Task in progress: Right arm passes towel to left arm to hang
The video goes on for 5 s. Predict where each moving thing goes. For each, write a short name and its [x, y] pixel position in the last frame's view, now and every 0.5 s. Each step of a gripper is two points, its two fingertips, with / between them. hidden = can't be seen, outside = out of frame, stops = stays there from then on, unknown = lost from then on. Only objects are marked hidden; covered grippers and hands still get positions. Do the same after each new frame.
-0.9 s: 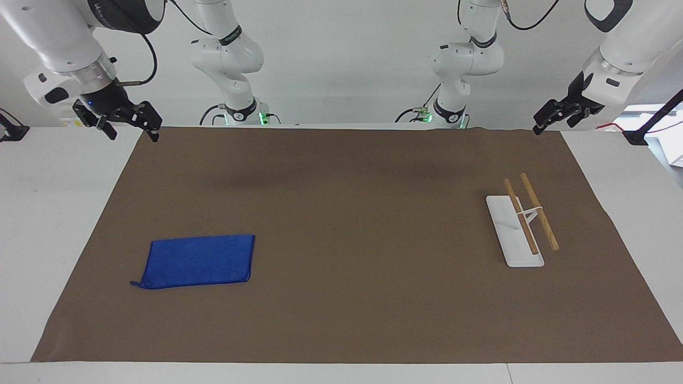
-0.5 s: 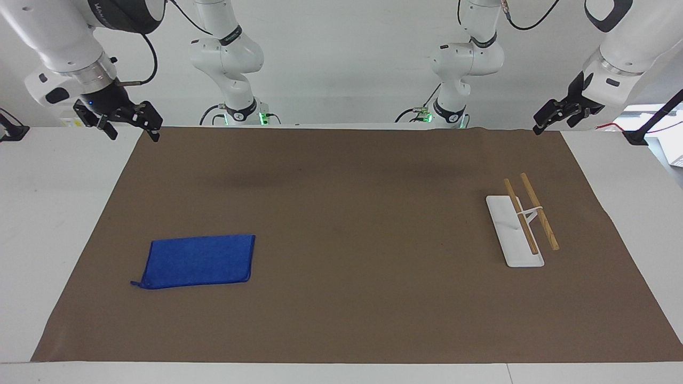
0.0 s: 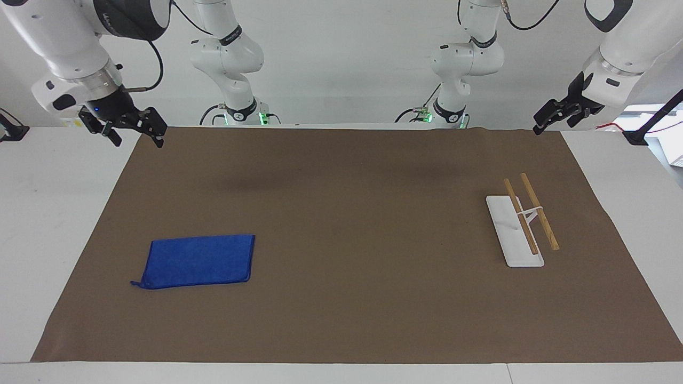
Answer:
blue towel: [198, 261] [198, 261] [198, 261] [198, 261] [199, 260] [209, 256] [268, 238] [348, 208] [383, 198] [386, 197] [389, 198]
robot's left gripper: [539, 131]/[570, 123] [539, 131]/[570, 123] [539, 131]/[570, 123] [539, 131]/[570, 123] [538, 131]/[570, 124] [540, 132]/[571, 124] [533, 135]/[562, 123] [465, 179]/[478, 158] [415, 208]/[420, 184] [410, 205]/[414, 188] [415, 199]/[416, 198]
robot's right gripper: [121, 144]/[160, 145] [155, 209]/[189, 208] [179, 239]/[210, 238] [182, 249]/[212, 246] [189, 251]/[207, 249] [201, 248]/[204, 248] [259, 224]/[261, 224] [345, 193]/[347, 194] [383, 183]/[384, 185] stops

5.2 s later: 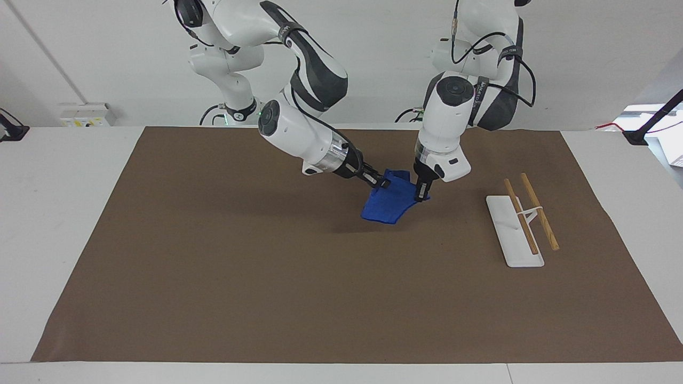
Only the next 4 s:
blue towel: [391, 198] [405, 200] [454, 209] [508, 218] [527, 226] [534, 226] [535, 225] [527, 229] [527, 229]
robot's left gripper: [418, 200]/[419, 199] [429, 189]/[429, 188] [497, 194]/[497, 194] [575, 197]/[575, 196] [587, 208]/[587, 207] [586, 205]/[586, 204] [580, 215]/[581, 213] [560, 208]/[567, 188] [557, 170]/[577, 152]
robot's right gripper: [386, 183]/[387, 185] [365, 191]/[377, 197] [257, 218]/[287, 221] [172, 183]/[207, 185] [104, 132]/[140, 136] [111, 139]/[148, 143] [114, 133]/[151, 137] [115, 134]/[153, 137] [119, 134]/[157, 138]

